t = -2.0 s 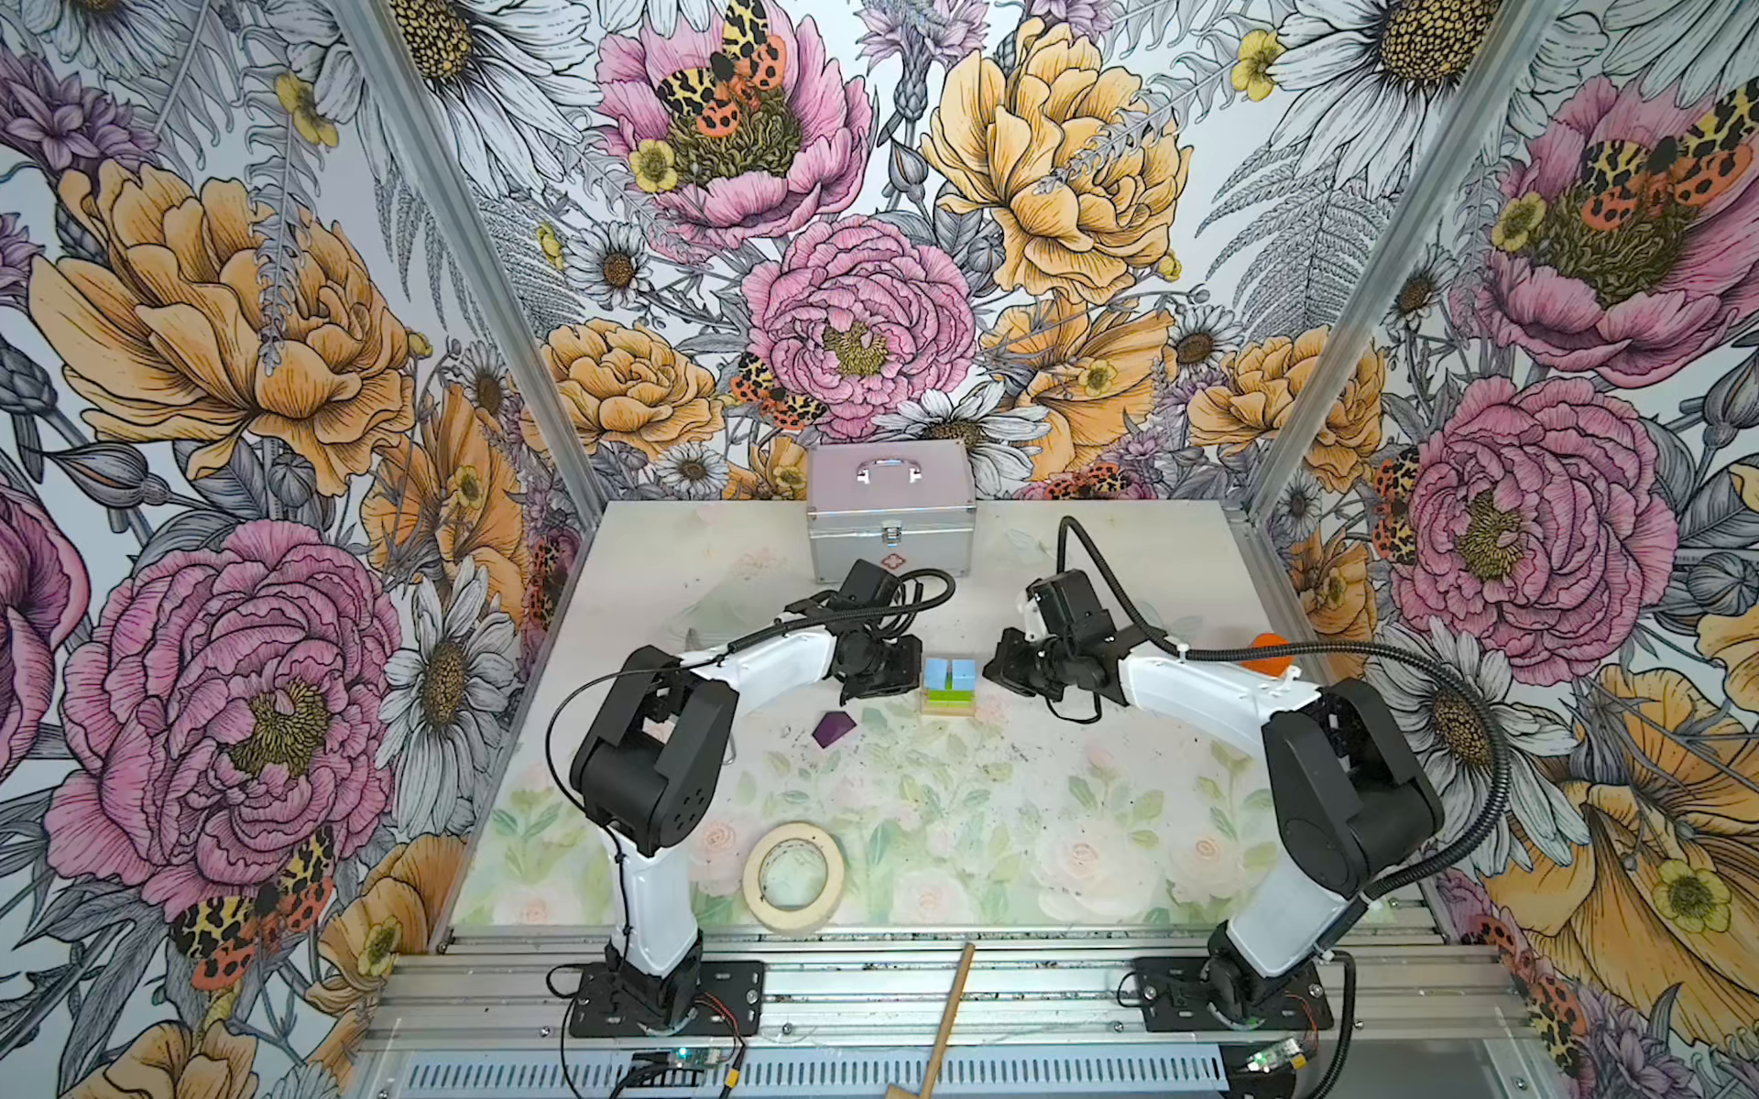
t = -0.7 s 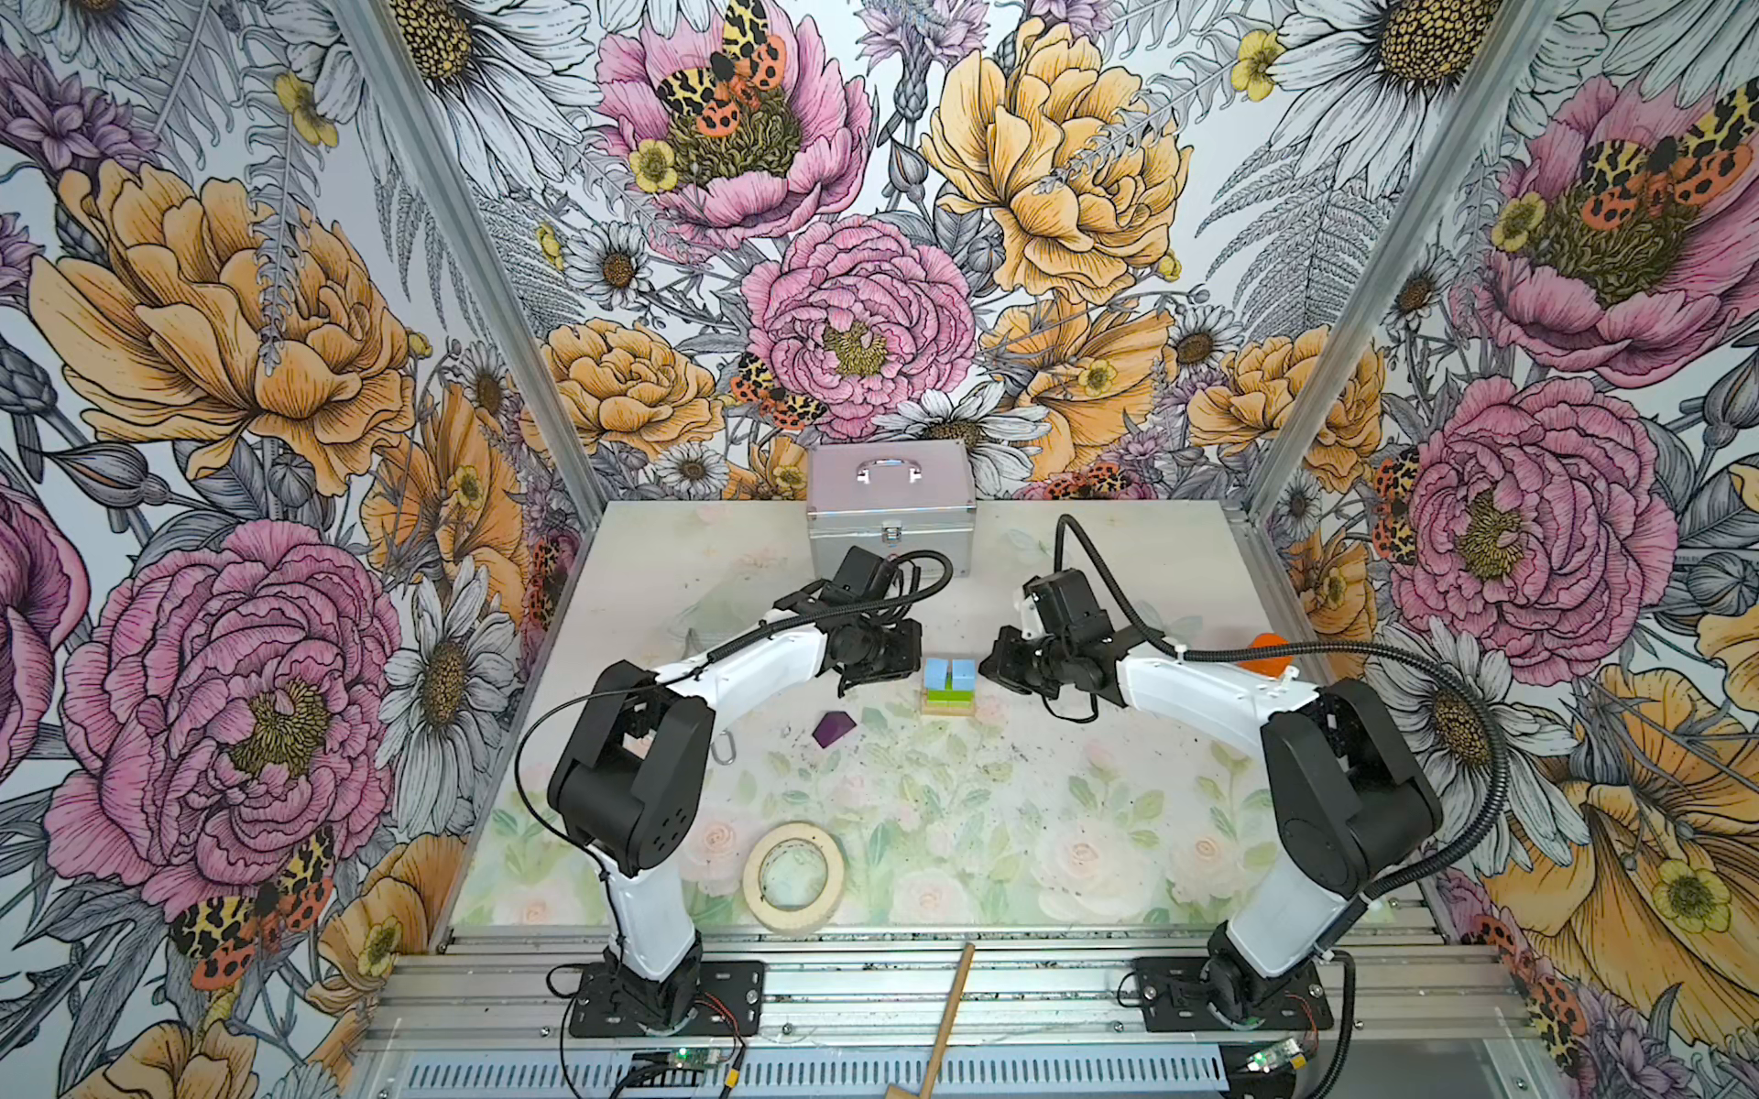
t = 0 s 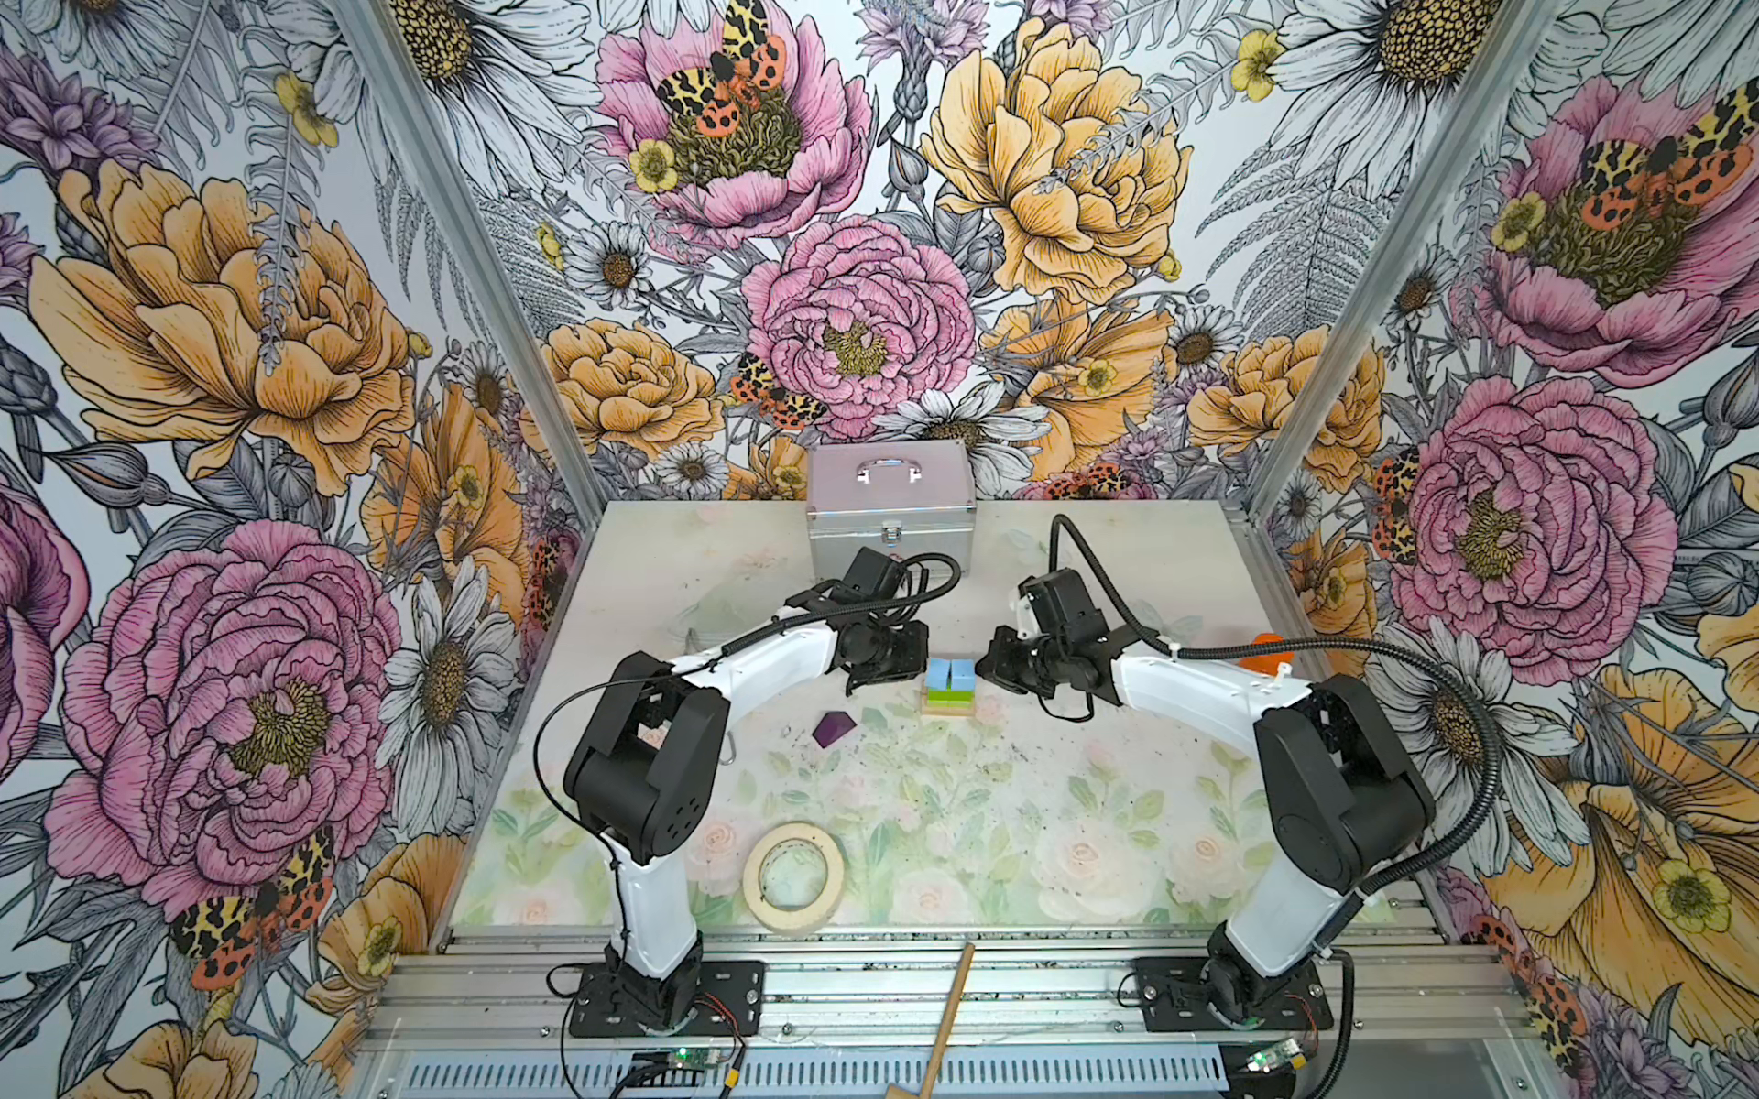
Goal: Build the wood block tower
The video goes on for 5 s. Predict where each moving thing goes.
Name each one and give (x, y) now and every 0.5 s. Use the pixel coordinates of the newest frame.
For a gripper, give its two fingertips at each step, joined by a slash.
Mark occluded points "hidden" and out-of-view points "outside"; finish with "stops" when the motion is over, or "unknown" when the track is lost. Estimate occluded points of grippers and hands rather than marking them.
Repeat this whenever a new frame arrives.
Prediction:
robot's left gripper: (925, 667)/(925, 667) (927, 669)/(927, 669) (927, 671)/(927, 671) (918, 663)/(919, 663) (858, 622)/(858, 622) (810, 645)/(810, 645) stops
robot's right gripper: (976, 669)/(977, 669) (974, 670)/(975, 671) (974, 670)/(975, 671) (978, 668)/(979, 669) (1024, 642)/(1042, 647) (1011, 645)/(1052, 647) (1011, 657)/(1048, 657) stops

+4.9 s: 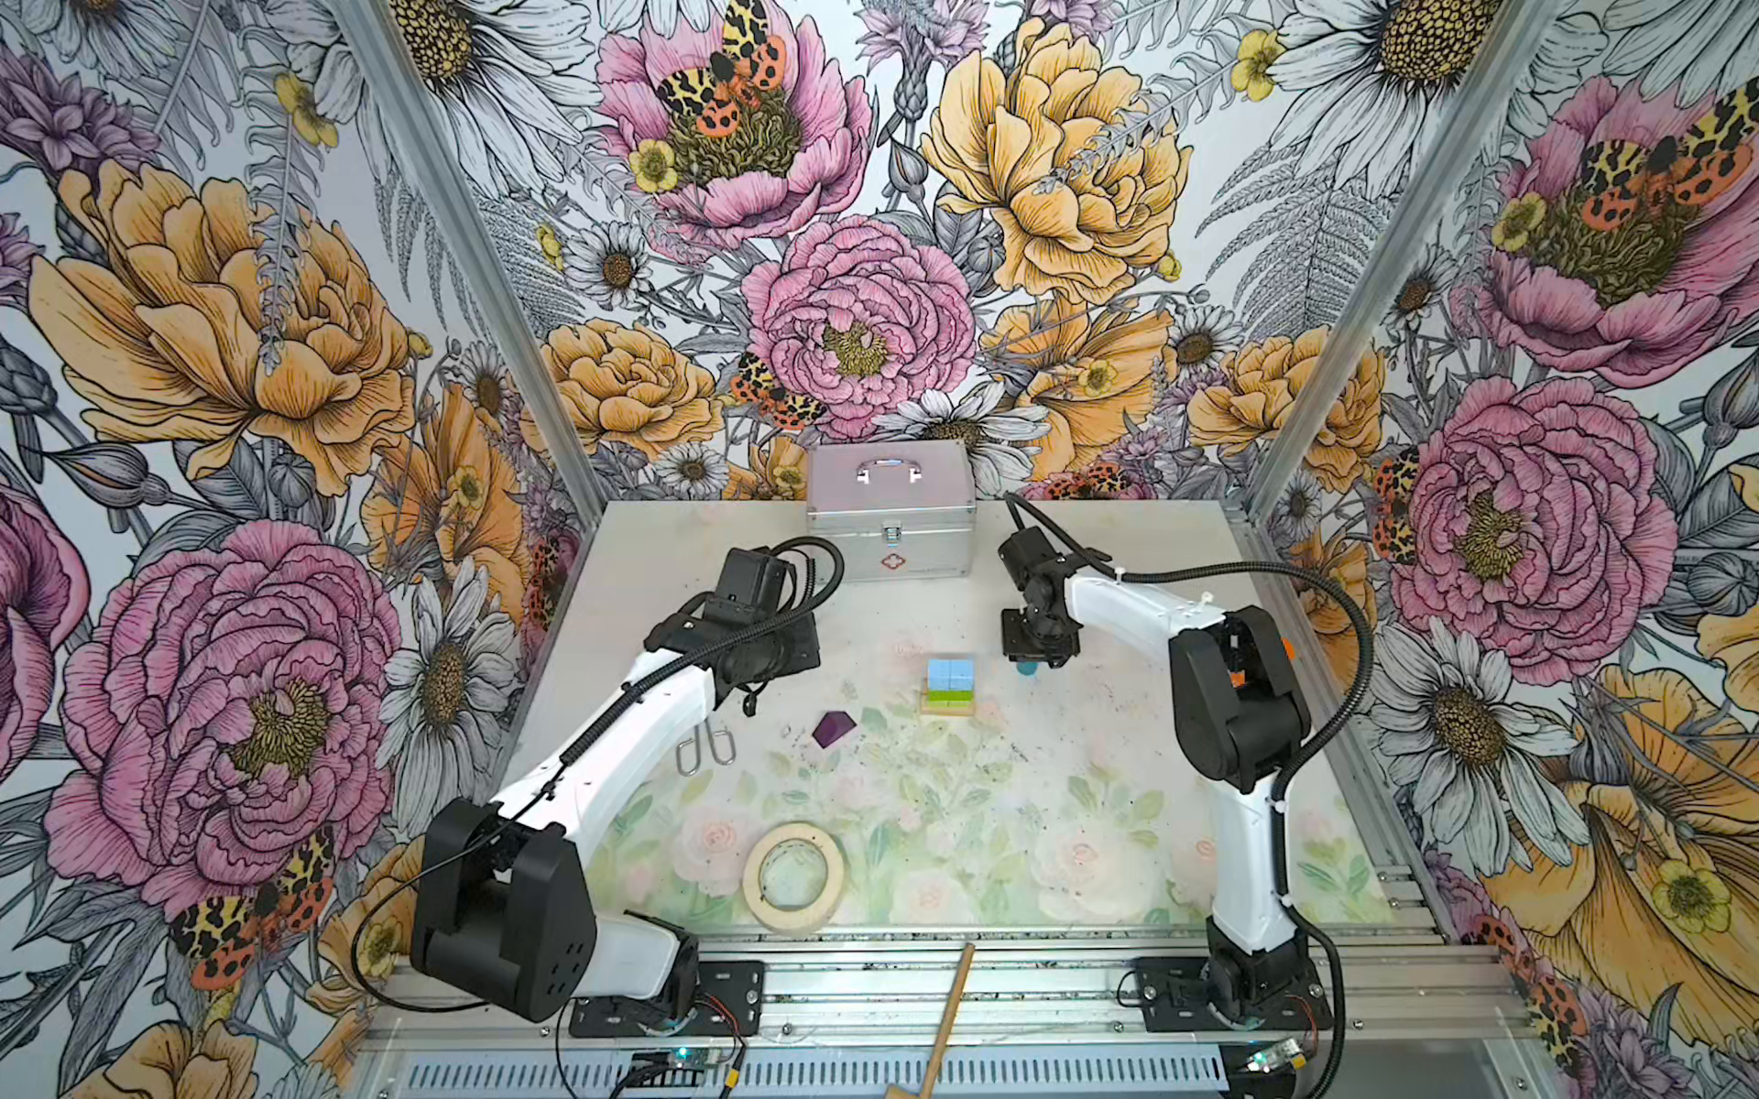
teal cylinder block: (1025, 662) (1029, 666) (1014, 639) (969, 647) (955, 659) stops
robot's right gripper: (1016, 656)/(1039, 656) (1018, 656)/(1037, 656) (1010, 635)/(1030, 631) (958, 630)/(978, 622) (944, 656)/(963, 647) stops

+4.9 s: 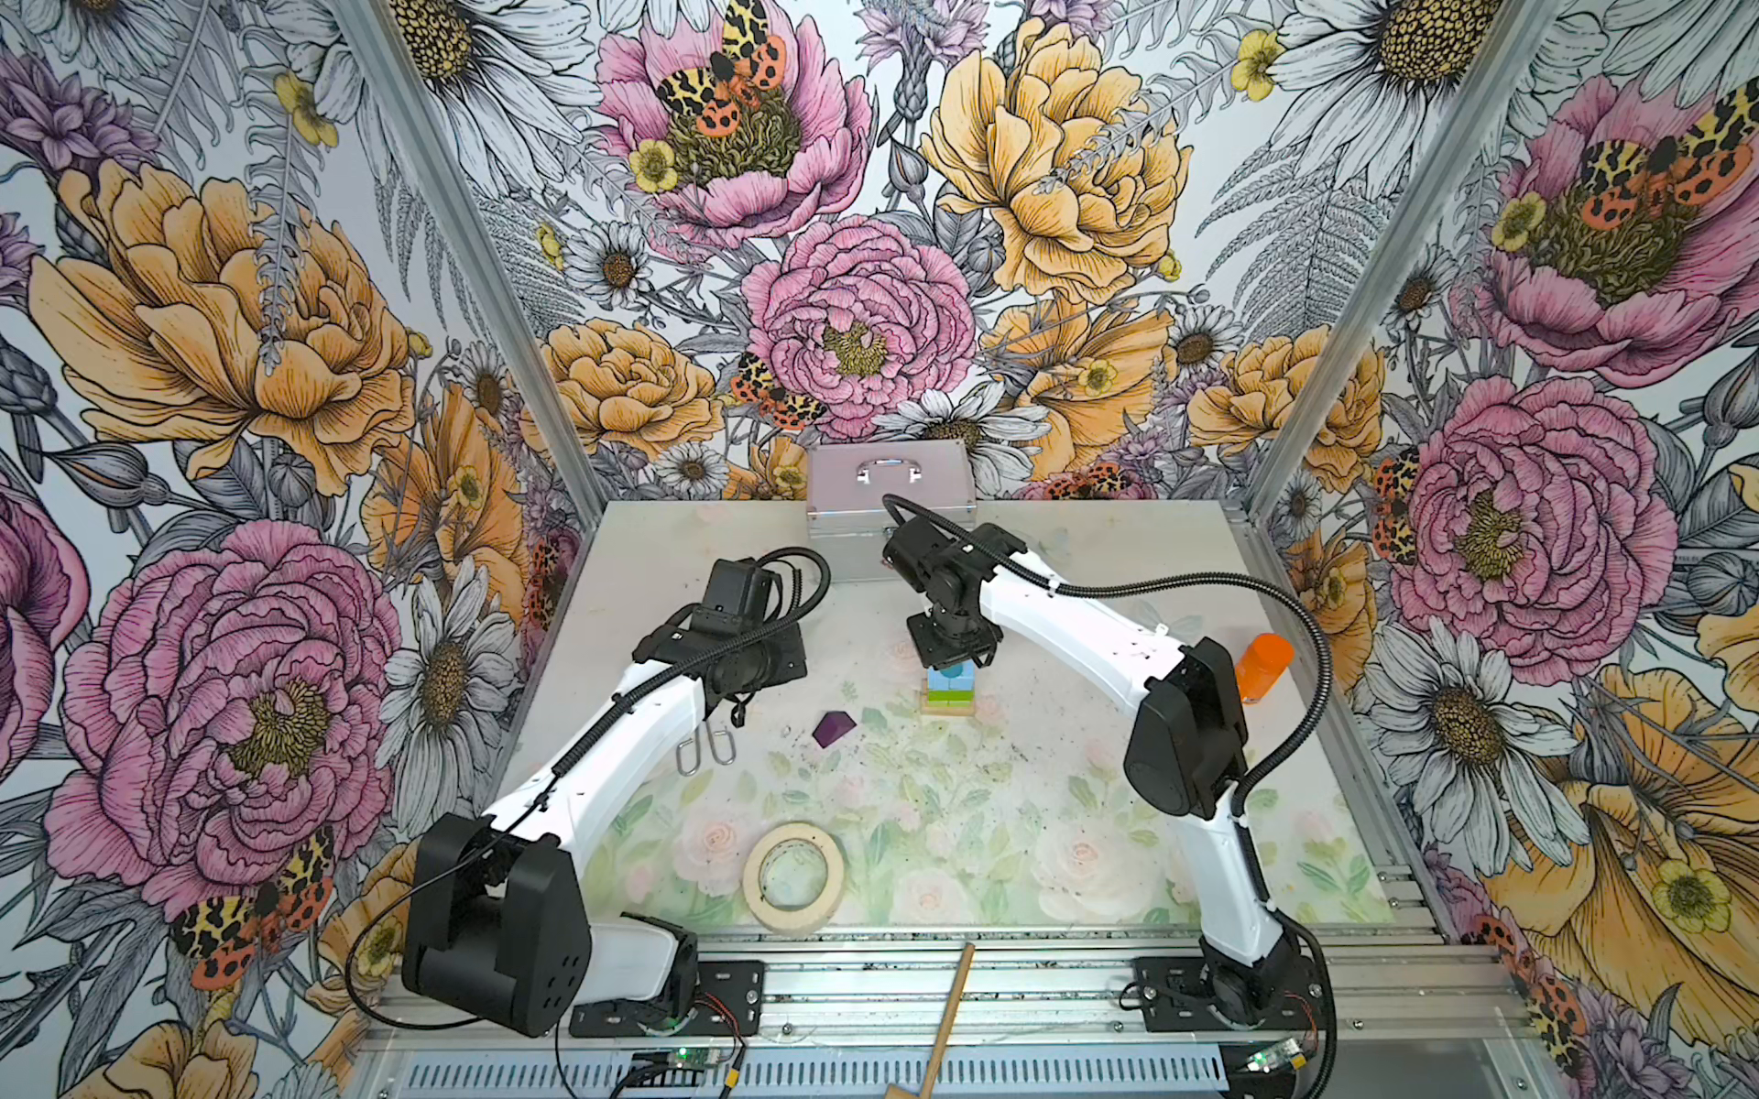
robot's left gripper: (788, 657)/(789, 657) (788, 657)/(789, 657) (788, 657)/(789, 657) (788, 657)/(789, 657) (782, 658)/(795, 656) (764, 654)/(796, 651) (817, 692)/(847, 709) (823, 715)/(848, 738) (818, 708)/(842, 732) (825, 720)/(847, 742) (828, 722)/(848, 741)
robot's right gripper: (941, 658)/(960, 651) (940, 660)/(960, 653) (938, 659)/(960, 652) (934, 661)/(964, 650) (928, 658)/(973, 644) (972, 600)/(1025, 590) (1041, 635)/(1095, 632) stops

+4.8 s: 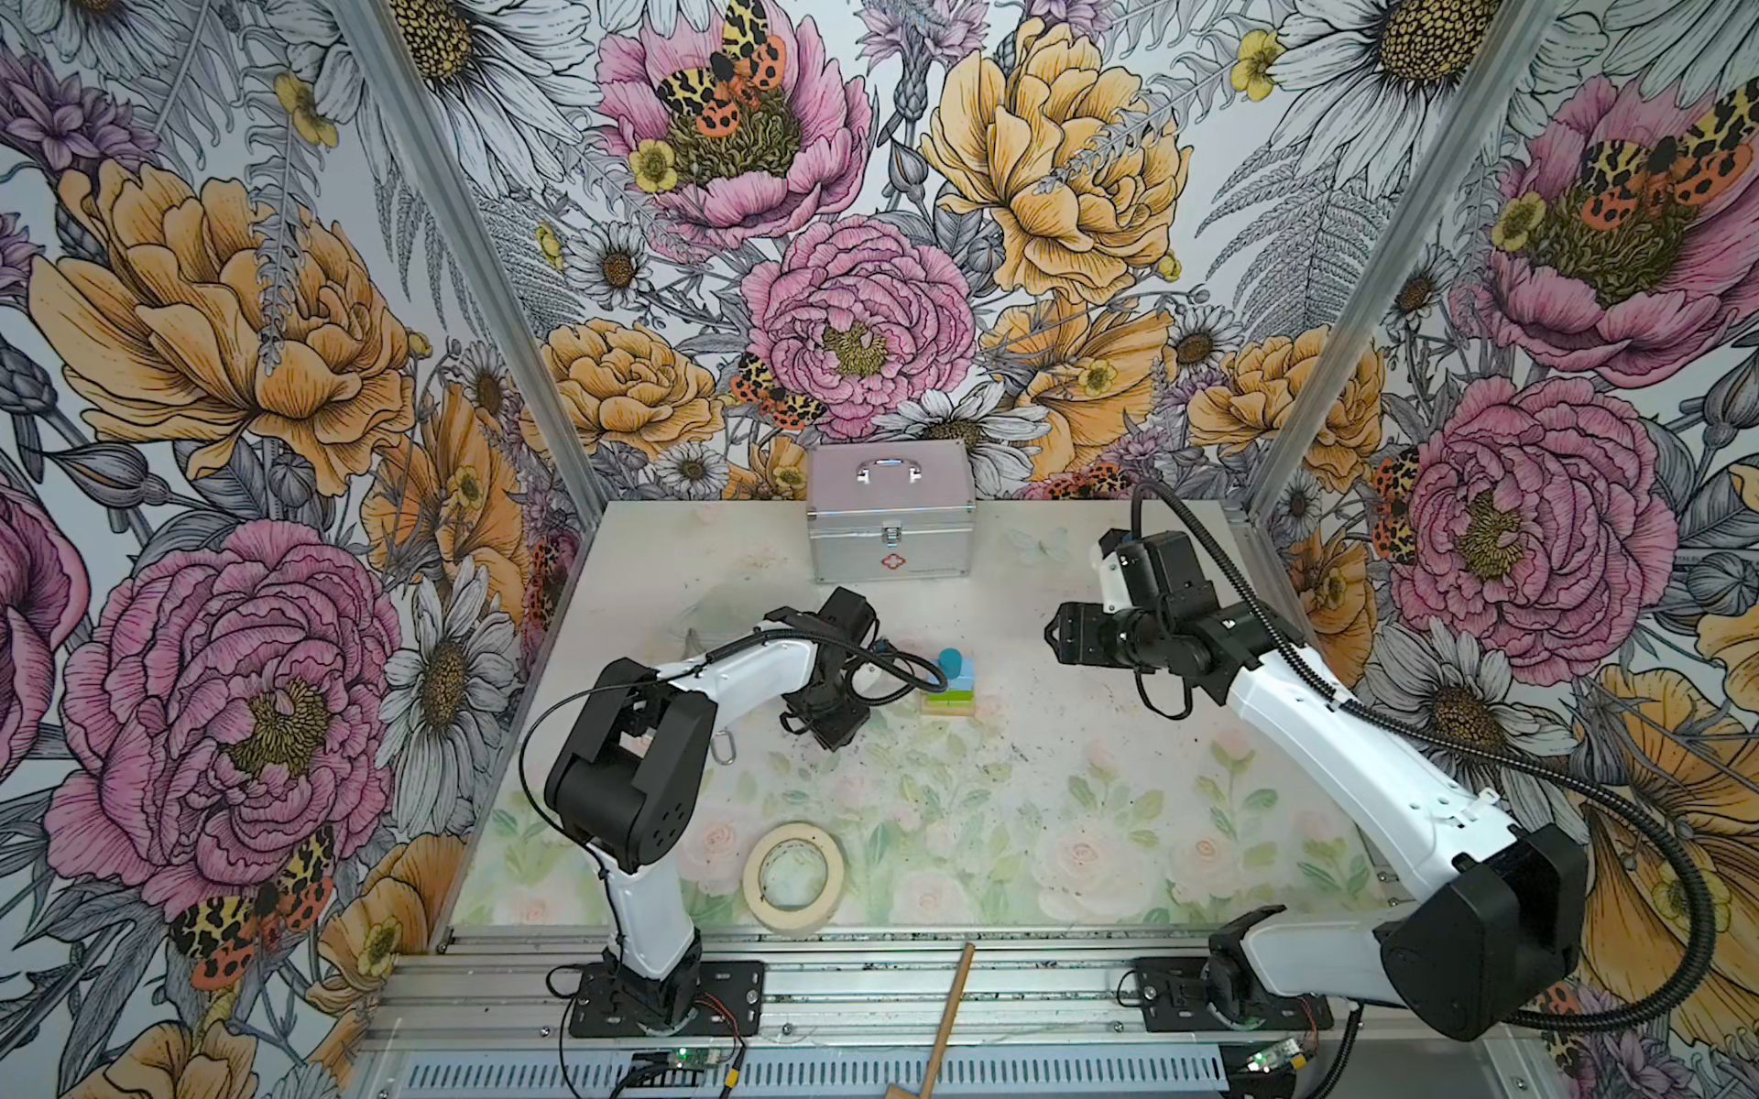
robot's left gripper: (825, 721)/(847, 742) (828, 723)/(847, 742) (826, 722)/(844, 740) (827, 713)/(845, 730) (827, 713)/(845, 731) (828, 718)/(844, 732) (829, 720)/(843, 732) (826, 676)/(841, 687) (892, 608)/(905, 624) (909, 632)/(920, 651) (927, 638)/(936, 656)
robot's right gripper: (1048, 633)/(1098, 636) (1048, 632)/(1098, 635) (1048, 632)/(1098, 636) (1047, 632)/(1097, 636) (1047, 632)/(1098, 637) (1047, 632)/(1097, 637) (1048, 638)/(1099, 642) (1051, 636)/(1102, 641) (1057, 639)/(1107, 645) (1066, 664)/(1115, 673) (1068, 670)/(1117, 681)

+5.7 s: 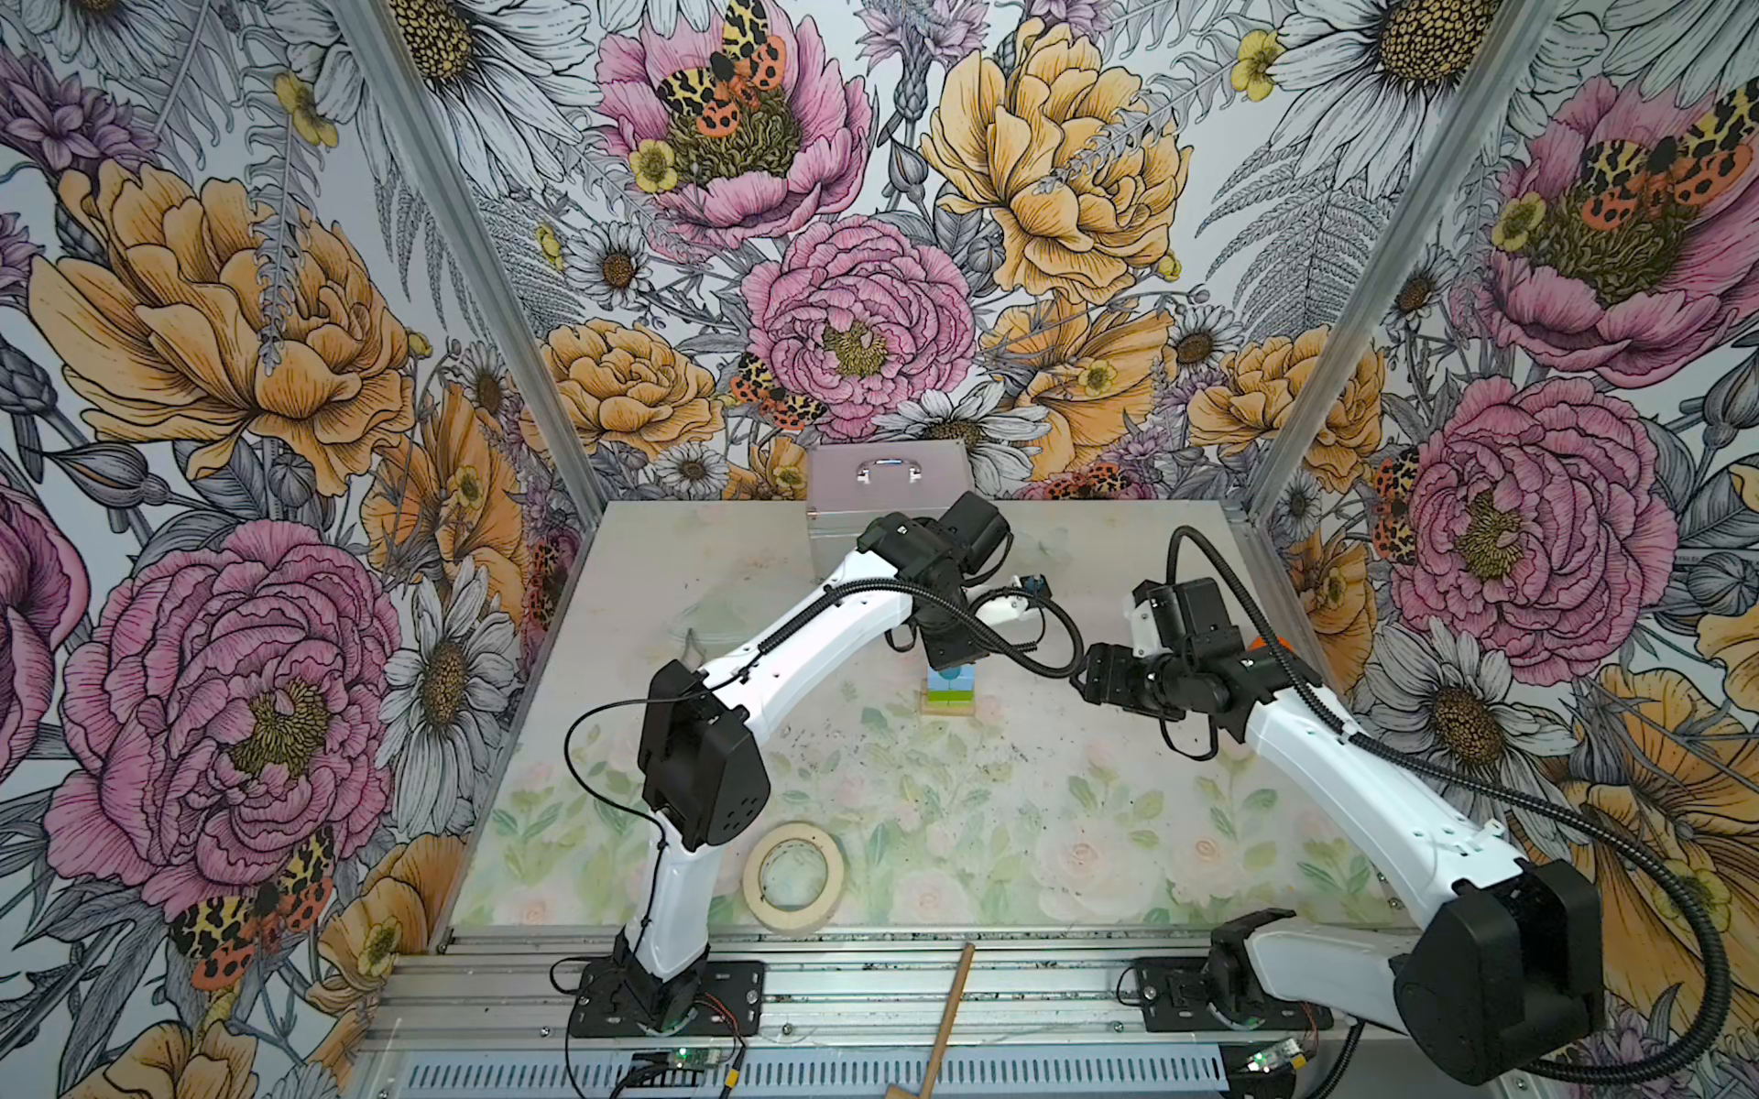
robot's left gripper: (962, 639)/(968, 658) (946, 645)/(951, 664) (947, 640)/(951, 658) (948, 643)/(953, 661) (949, 642)/(954, 660) (949, 641)/(954, 659) (950, 638)/(956, 662) (952, 615)/(964, 655) (953, 591)/(968, 634) (860, 539)/(911, 596) (681, 580)/(766, 586)
robot's right gripper: (1073, 678)/(1122, 690) (1072, 674)/(1120, 687) (1069, 672)/(1117, 686) (1069, 671)/(1117, 685) (1069, 673)/(1117, 687) (1069, 673)/(1116, 687) (1068, 674)/(1116, 688) (1067, 675)/(1115, 689) (1068, 674)/(1115, 688) (1072, 657)/(1127, 672) (1112, 628)/(1178, 649)

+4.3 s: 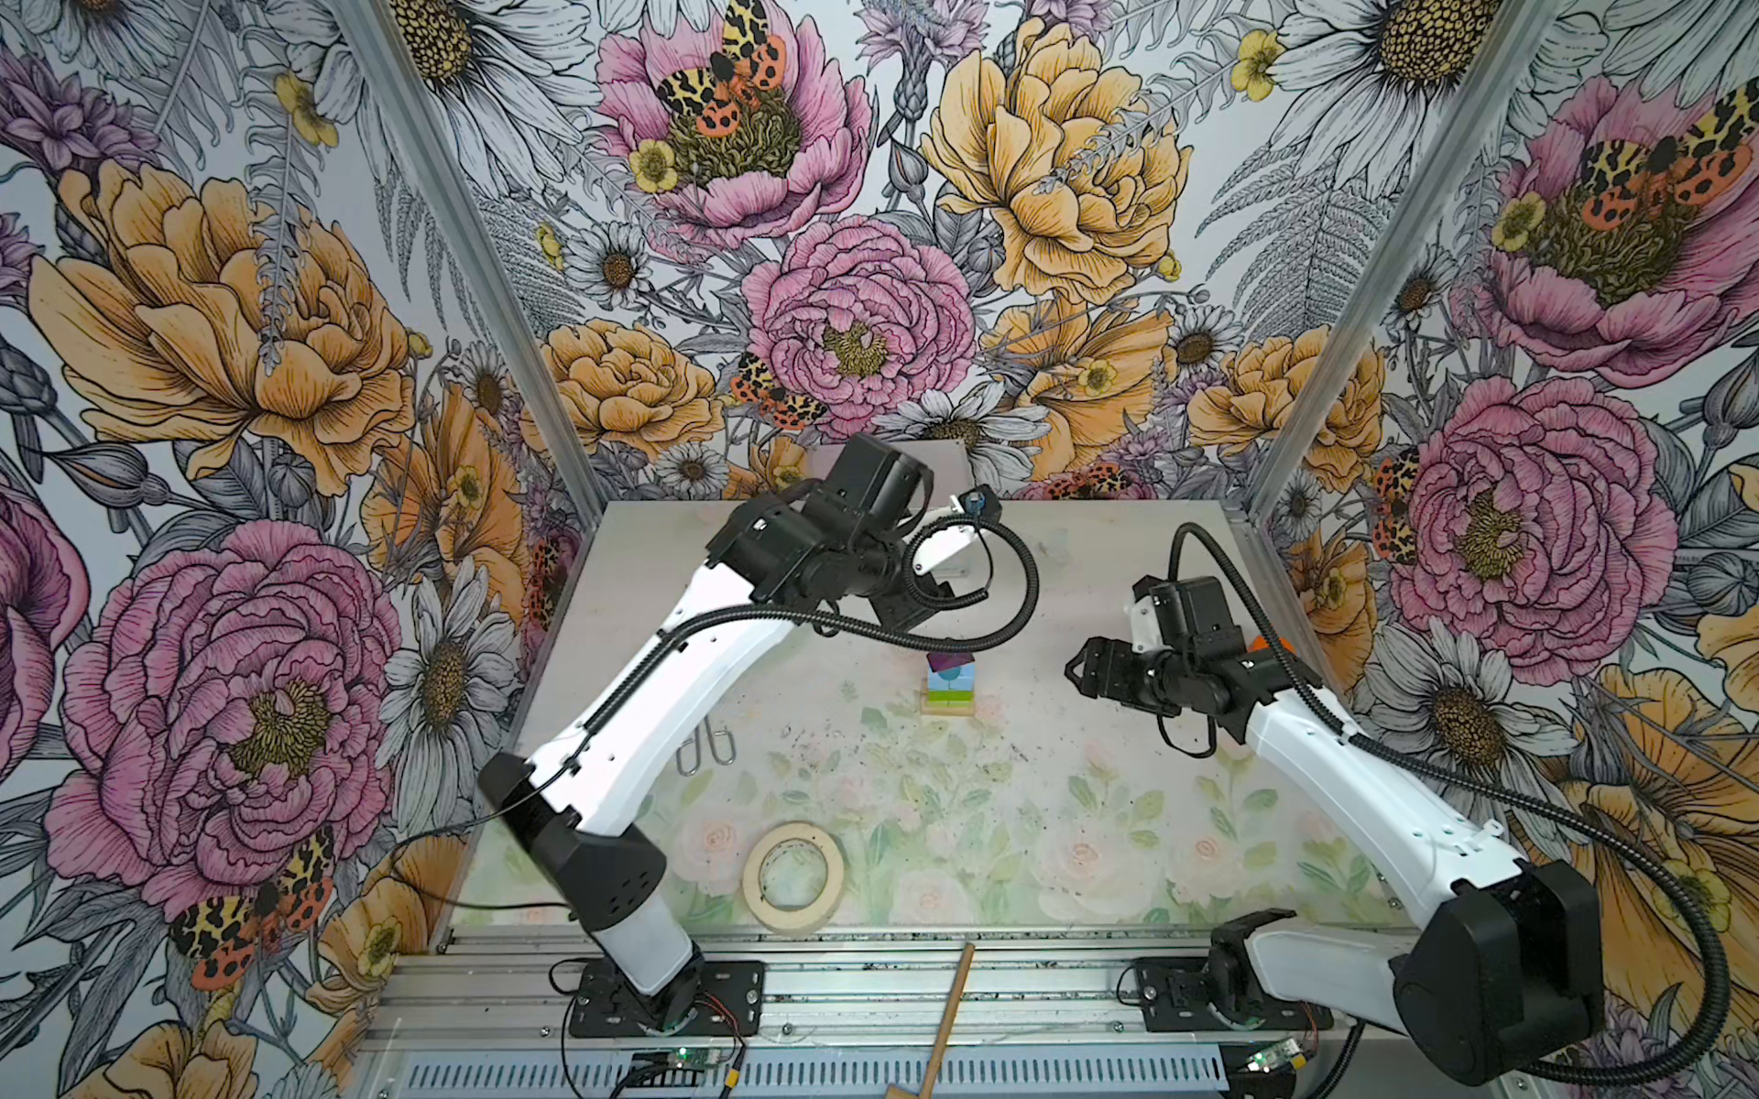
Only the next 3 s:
robot's left gripper: (921, 549)/(947, 599) (721, 560)/(805, 584) (629, 630)/(709, 615) (640, 652)/(712, 637) (658, 649)/(727, 639) stops
robot's right gripper: (1069, 670)/(1118, 683) (1093, 633)/(1157, 652) (1141, 622)/(1212, 644) (1159, 646)/(1233, 662) (1145, 654)/(1217, 661) (1153, 634)/(1224, 643) (1151, 635)/(1223, 644)

